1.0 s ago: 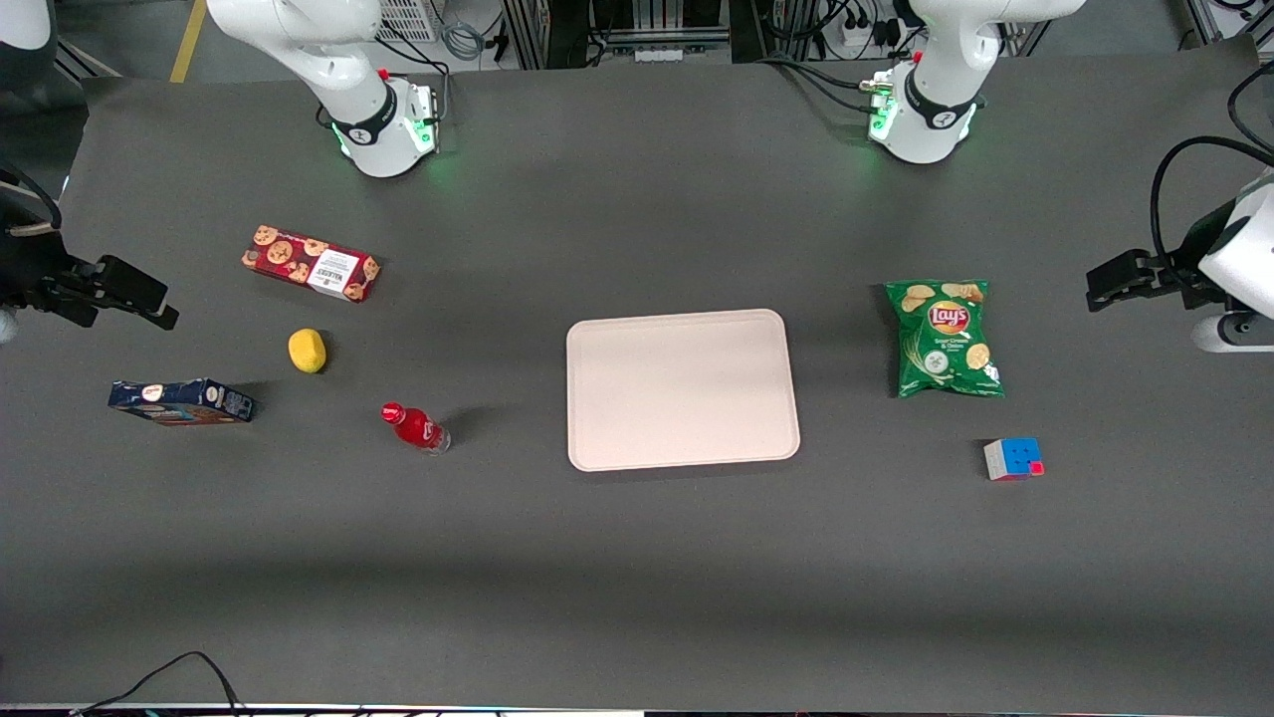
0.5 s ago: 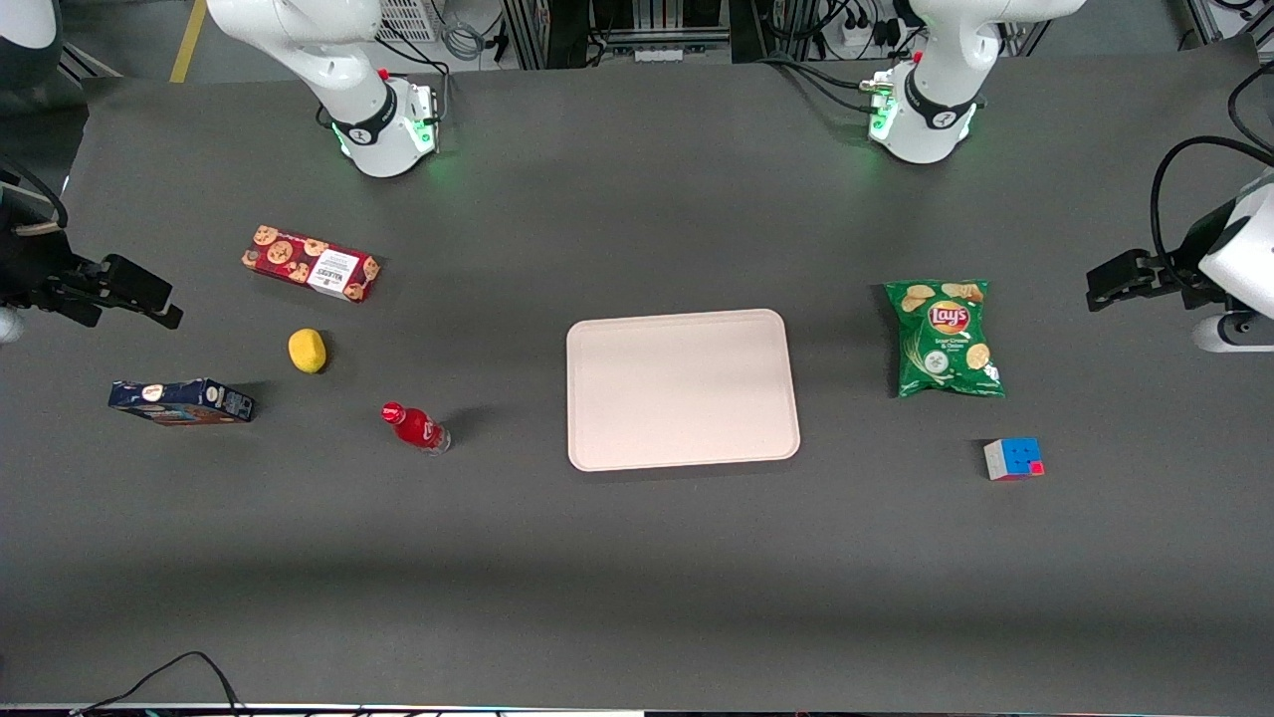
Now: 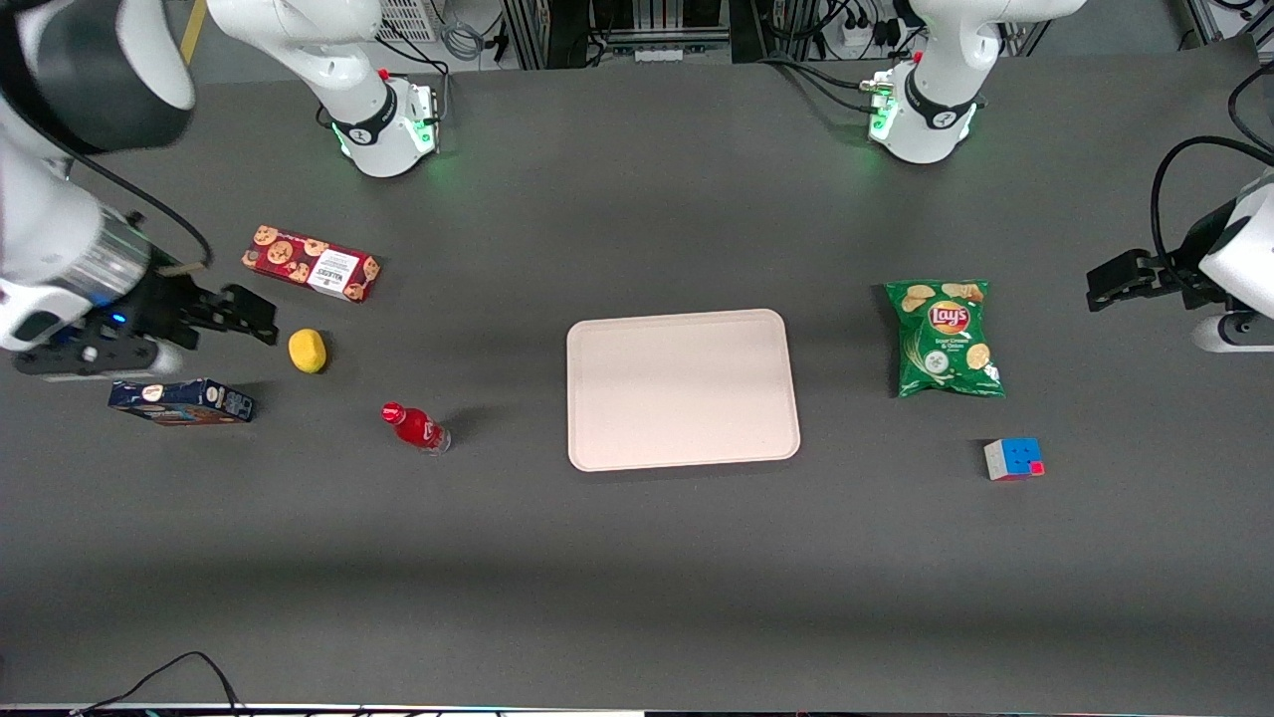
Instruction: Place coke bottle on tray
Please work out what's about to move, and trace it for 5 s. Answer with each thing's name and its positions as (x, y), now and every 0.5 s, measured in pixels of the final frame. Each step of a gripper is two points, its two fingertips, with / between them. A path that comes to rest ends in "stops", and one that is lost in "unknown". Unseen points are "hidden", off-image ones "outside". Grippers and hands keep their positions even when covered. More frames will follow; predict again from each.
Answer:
red coke bottle: (418, 428) (418, 428) (418, 428) (418, 428) (418, 428) (418, 428) (416, 431) (390, 407) (456, 348) (543, 344) (585, 378)
gripper: (200, 342)/(273, 338) (283, 386)/(349, 380) (334, 404)/(396, 399) (357, 406)/(417, 401) (364, 417)/(421, 411) (375, 419)/(416, 414) (385, 420)/(405, 418) (351, 390)/(373, 387) (403, 321)/(427, 320) (536, 314)/(559, 315) (572, 365)/(593, 367)

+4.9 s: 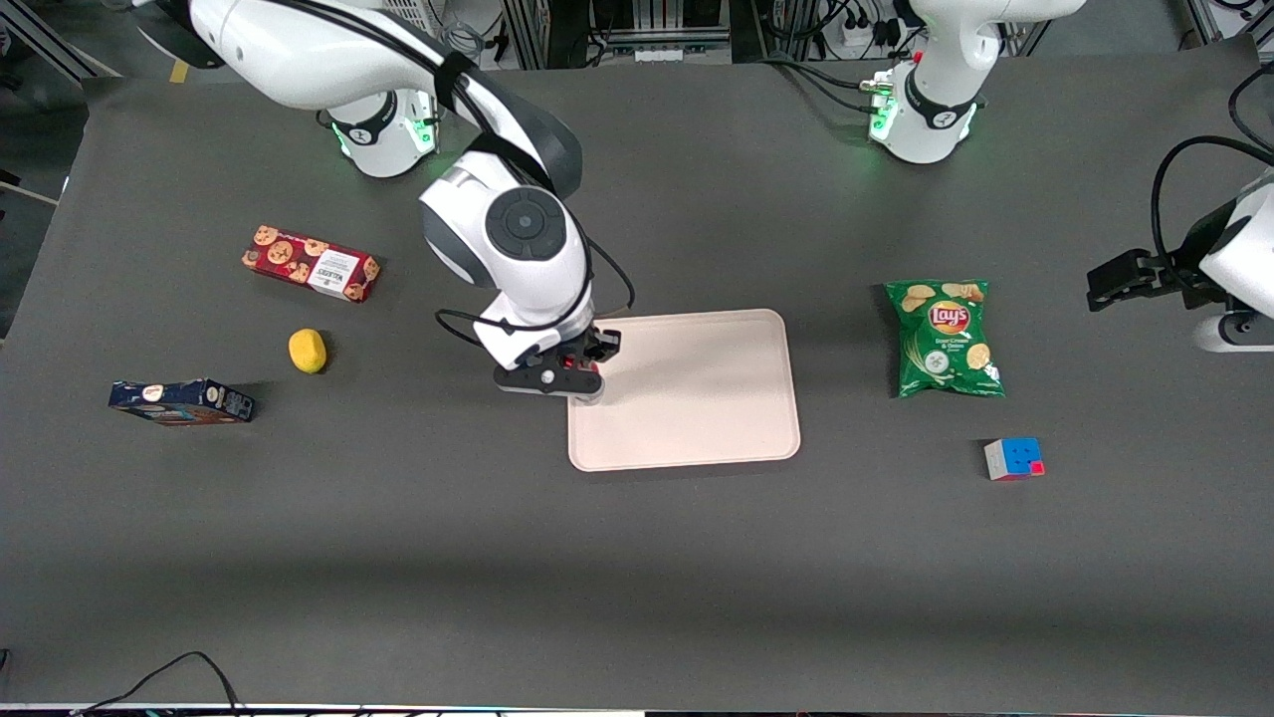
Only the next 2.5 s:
gripper: (567, 362)/(588, 363) (581, 372)/(600, 375) (569, 374)/(617, 380) (455, 395)/(523, 410) (241, 373)/(315, 378) (132, 323)/(208, 319)

